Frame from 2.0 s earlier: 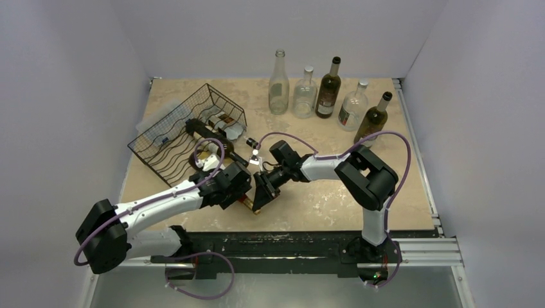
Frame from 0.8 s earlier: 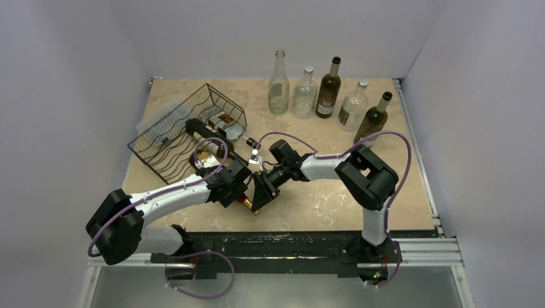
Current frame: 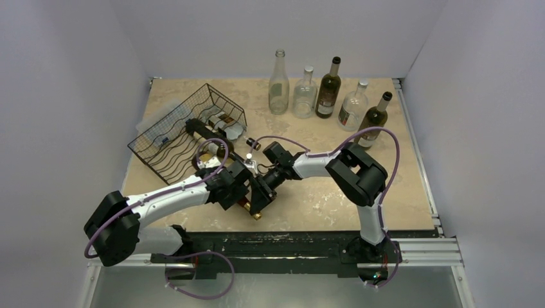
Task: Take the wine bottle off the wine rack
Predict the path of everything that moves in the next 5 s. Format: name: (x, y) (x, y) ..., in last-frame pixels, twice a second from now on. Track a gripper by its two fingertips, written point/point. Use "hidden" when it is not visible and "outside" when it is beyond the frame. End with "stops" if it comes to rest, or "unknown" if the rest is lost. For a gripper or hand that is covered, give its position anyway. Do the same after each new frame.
reddish-brown wine bottle with gold foil: (222, 182) (222, 183) (225, 184) (232, 191) (237, 195) (240, 196) (240, 195) (240, 195) (239, 195) (237, 197) (243, 201)
robot's left gripper: (233, 201)/(244, 193) (233, 202)/(243, 194) (231, 199)/(245, 190) (235, 190)/(251, 181) (237, 180)/(258, 186) (256, 181)/(260, 209) (272, 196)/(266, 219) (271, 204)/(268, 214) (270, 200)/(267, 211) (267, 200)/(265, 211) (273, 198)/(273, 210)
robot's right gripper: (250, 214)/(254, 213) (252, 216)/(254, 216) (256, 213)/(258, 212) (270, 221)/(272, 220) (280, 218)/(281, 217) (282, 219)/(283, 217) (283, 219)/(284, 218) (283, 219)/(284, 218) (282, 215)/(282, 213) (295, 196)/(291, 186) (309, 190)/(306, 160)

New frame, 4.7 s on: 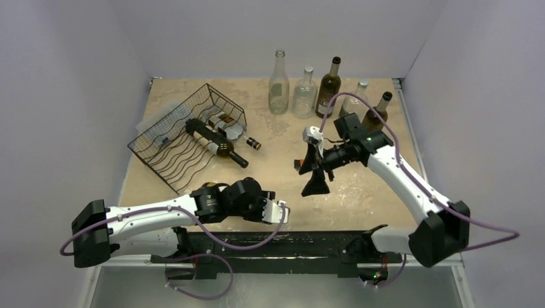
reddish-brown wine bottle with gold foil: (238, 200) (246, 202) (254, 203) (262, 205) (266, 205) (269, 204) (274, 199) (287, 190) (303, 180) (320, 173) (330, 163)
robot's left gripper: (268, 200)/(267, 211) (279, 196)/(281, 208) (287, 190)/(290, 201) (291, 187)/(294, 199) (295, 185)/(299, 197) (297, 187)/(301, 198) (298, 178)/(306, 199) (284, 165)/(295, 191) (245, 154)/(262, 177) (229, 161)/(245, 184) (223, 159)/(239, 182)
robot's right gripper: (301, 193)/(299, 173) (311, 198)/(304, 166) (312, 205)/(304, 174) (308, 202)/(302, 177) (306, 199)/(301, 180) (304, 193)/(302, 184) (306, 185)/(304, 176) (312, 169)/(312, 161) (318, 160)/(319, 151) (327, 151)/(330, 143) (334, 138)/(338, 130)

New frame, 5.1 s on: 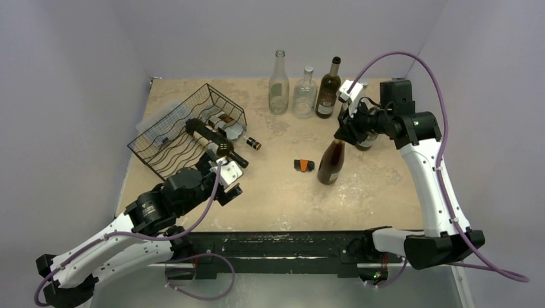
reddish-brown wine bottle with gold foil: (332, 160) (335, 143) (331, 127) (330, 117) (330, 113) stops
robot's left gripper: (222, 160)/(239, 182) (221, 161)/(238, 183) (221, 160)/(237, 183) (221, 160)/(237, 183) (221, 160)/(237, 182) (220, 160)/(237, 182) (219, 159)/(236, 183) (220, 162)/(242, 183) (221, 168)/(245, 174) (221, 168)/(244, 170) (221, 172)/(244, 171)
robot's right gripper: (336, 134)/(340, 127) (340, 114)/(345, 108) (335, 97)/(340, 91) (333, 86)/(339, 81) (332, 82)/(339, 77) (330, 66)/(350, 48) (333, 89)/(355, 64) (323, 161)/(335, 135) (323, 173)/(335, 148) stops

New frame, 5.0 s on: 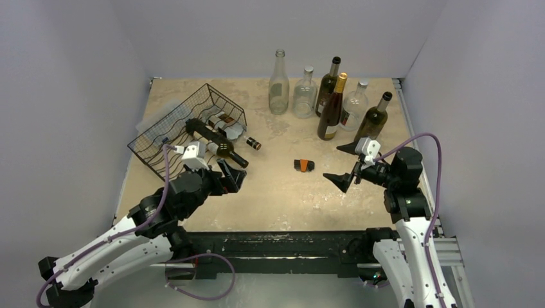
dark green wine bottle with white label: (213, 140) (213, 140) (213, 140) (213, 140) (213, 140) (213, 140) (213, 140) (213, 142) (214, 145) (219, 150) (223, 156)
robot's left gripper: (222, 173)/(245, 171) (223, 175)/(246, 172) (215, 177)/(237, 164) (214, 157)/(239, 143) (222, 162)/(243, 149) (225, 163)/(240, 151) (229, 166)/(239, 157) (232, 163)/(236, 159) (231, 167)/(236, 162) (235, 173)/(240, 168) (238, 178)/(243, 174)

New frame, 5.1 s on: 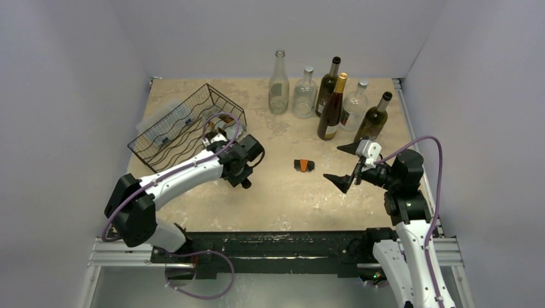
dark green wine bottle with white label: (224, 157) (225, 165) (224, 170) (230, 175) (236, 178) (243, 182) (258, 190) (273, 192) (284, 193) (291, 193) (296, 192)
robot's left gripper: (238, 180)/(243, 175) (237, 189)/(243, 184) (237, 195)/(243, 191) (240, 198)/(246, 194) (239, 201)/(246, 198) (237, 208)/(244, 207) (240, 213)/(247, 215) (250, 213)/(257, 216) (261, 210)/(267, 213) (269, 207)/(275, 211) (277, 205)/(283, 208)
robot's right gripper: (324, 173)/(337, 147) (324, 173)/(337, 147) (324, 173)/(337, 147) (324, 173)/(337, 147) (324, 173)/(337, 147) (324, 174)/(336, 148) (321, 185)/(327, 157) (311, 195)/(306, 166) (300, 202)/(293, 174) (295, 204)/(288, 177) (293, 209)/(284, 183)

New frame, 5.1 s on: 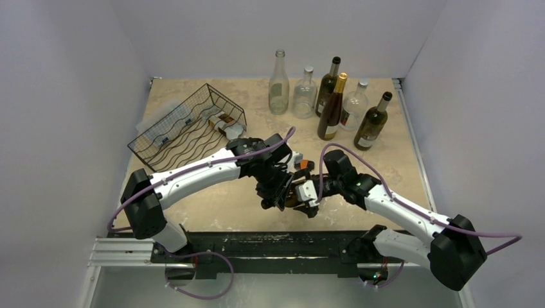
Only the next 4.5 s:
dark green wine bottle with white label: (297, 191) (297, 191) (299, 191) (300, 191) (305, 187) (311, 186) (312, 183) stops
robot's left gripper: (277, 206)/(283, 209) (279, 204)/(285, 207) (282, 204)/(287, 206) (282, 206)/(288, 208) (278, 195)/(295, 202) (263, 178)/(276, 194) (265, 169)/(277, 195) (286, 155)/(298, 180) (299, 152)/(307, 169) (305, 154)/(308, 161)
robot's right gripper: (293, 209)/(284, 183) (292, 205)/(285, 179) (292, 205)/(286, 181) (294, 206)/(289, 184) (297, 201)/(293, 178) (299, 198)/(297, 176) (300, 192)/(300, 170) (300, 187)/(300, 165) stops

